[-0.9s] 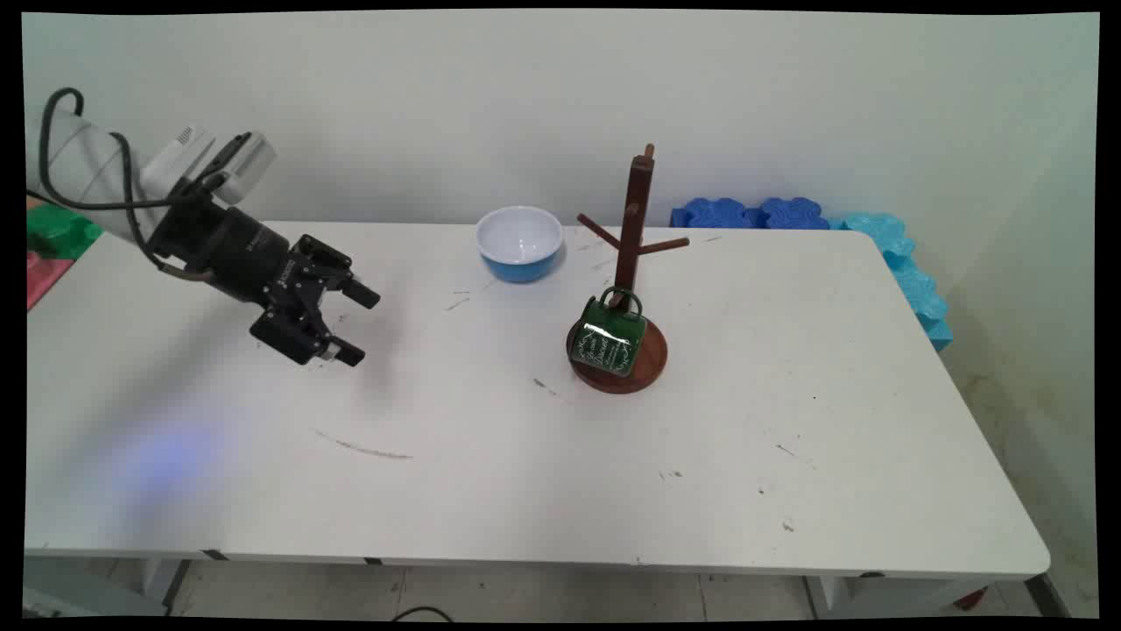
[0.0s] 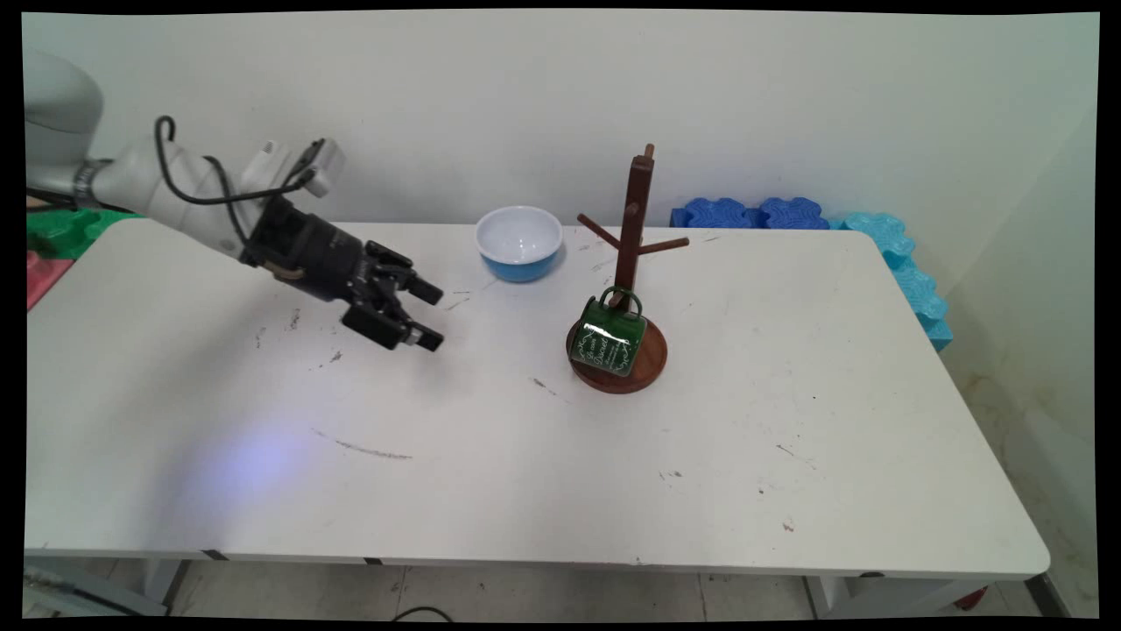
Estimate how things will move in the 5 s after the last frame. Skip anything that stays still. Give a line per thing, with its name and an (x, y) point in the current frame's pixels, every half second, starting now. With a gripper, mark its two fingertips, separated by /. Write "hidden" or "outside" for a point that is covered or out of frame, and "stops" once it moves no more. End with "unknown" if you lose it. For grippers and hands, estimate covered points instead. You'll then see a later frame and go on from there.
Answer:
robot gripper: (440, 342)/(440, 298) (478, 345)/(473, 305) (516, 349)/(507, 312) (553, 352)/(539, 319) (568, 350)/(557, 323) (584, 349)/(576, 328) (597, 347)/(592, 332) (598, 349)/(595, 336) (599, 350)/(598, 341) (595, 352)/(595, 345) (585, 356)/(587, 348)

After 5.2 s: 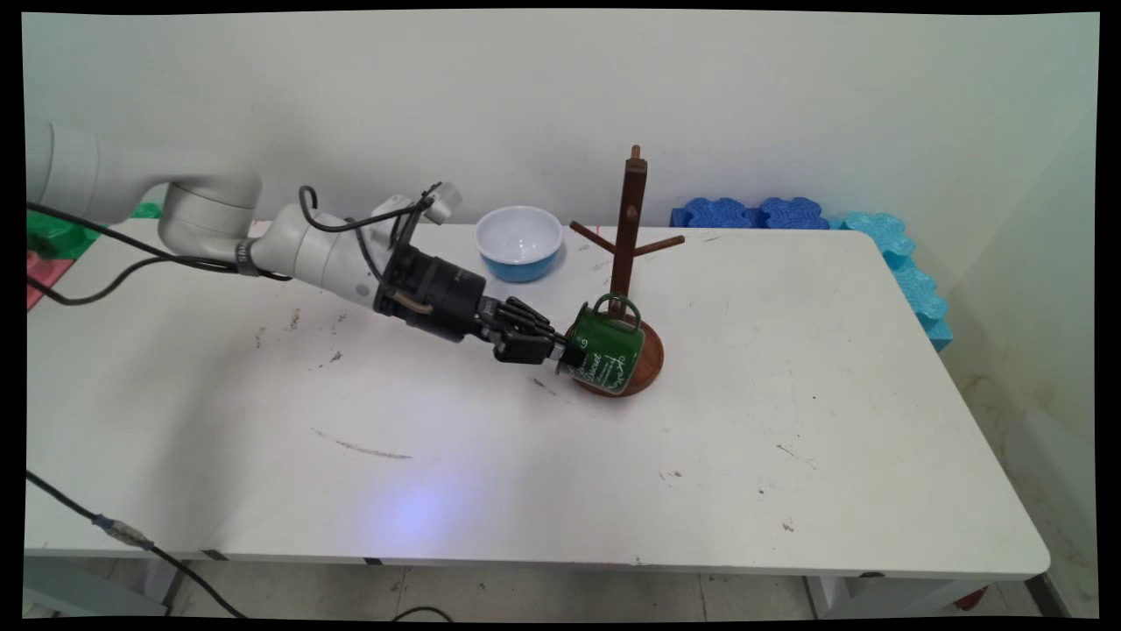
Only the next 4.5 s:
green mug: (604, 347) (583, 351) (552, 350) (512, 347) (482, 340) (459, 330) (436, 320) (428, 309) (422, 298) (421, 297)
robot gripper: (582, 358)/(583, 349) (558, 362)/(561, 354) (526, 364)/(529, 355) (486, 361)/(490, 352) (456, 354)/(460, 345) (434, 344)/(439, 335) (413, 334)/(418, 326) (407, 323)/(412, 315) (403, 312)/(408, 305) (402, 312)/(407, 304)

